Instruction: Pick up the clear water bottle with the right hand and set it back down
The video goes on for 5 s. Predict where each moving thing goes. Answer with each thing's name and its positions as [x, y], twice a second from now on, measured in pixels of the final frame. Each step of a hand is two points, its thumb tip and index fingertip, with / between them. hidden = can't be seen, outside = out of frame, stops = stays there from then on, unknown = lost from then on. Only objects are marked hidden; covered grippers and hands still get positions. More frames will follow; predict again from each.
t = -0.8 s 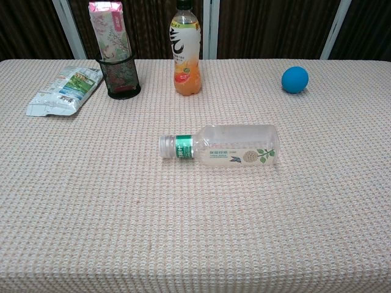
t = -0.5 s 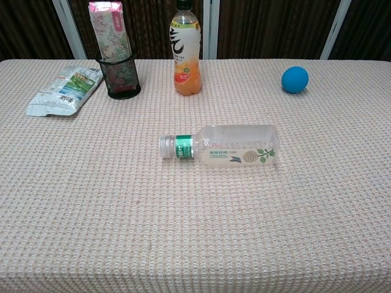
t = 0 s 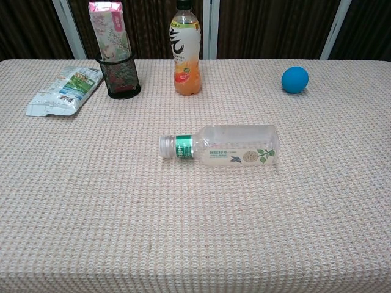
clear plastic bottle with green label: [221, 145] [221, 145] [221, 145] [218, 137] [192, 84] [169, 77] [154, 73] [152, 75] [152, 74] [151, 73] [149, 75]
translucent white bottle cap: [166, 147] [166, 147] [166, 147] [164, 142] [126, 68] [99, 55] [83, 47] [82, 50] [81, 48] [80, 47] [77, 49]
right robot hand: outside [292, 137]/[258, 73] [249, 158]/[219, 104] [234, 148]/[216, 118] [211, 100]/[197, 63] [191, 94]/[178, 57] [177, 91]/[166, 53] [174, 93]/[163, 56] stops

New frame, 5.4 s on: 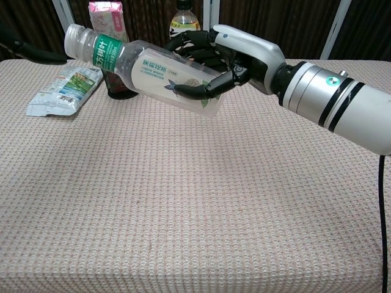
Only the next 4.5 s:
clear plastic bottle with green label: [149, 70] [151, 67] [153, 65] [152, 65] [153, 66] [155, 66] [177, 72] [217, 94] [215, 120] [216, 129]
translucent white bottle cap: [75, 42] [78, 37] [79, 34] [79, 33] [79, 35] [79, 33] [62, 44] [41, 104] [33, 132] [34, 131]
right robot hand: [173, 89]/[162, 52] [177, 87]/[164, 50] [178, 85]/[166, 48] [178, 85]/[166, 48] [178, 85]/[166, 49] [180, 85]/[168, 49] [200, 90]/[186, 53] [236, 105]/[218, 74] [236, 123]/[214, 89] [243, 123]/[216, 80]
left robot hand: [67, 60]/[81, 0] [68, 65]/[86, 0] [74, 55]/[92, 10] [78, 51]/[93, 15] [79, 51]/[93, 21] [80, 48]/[91, 19] [62, 59]/[72, 31] [46, 112]/[66, 77] [48, 132]/[79, 79] outside

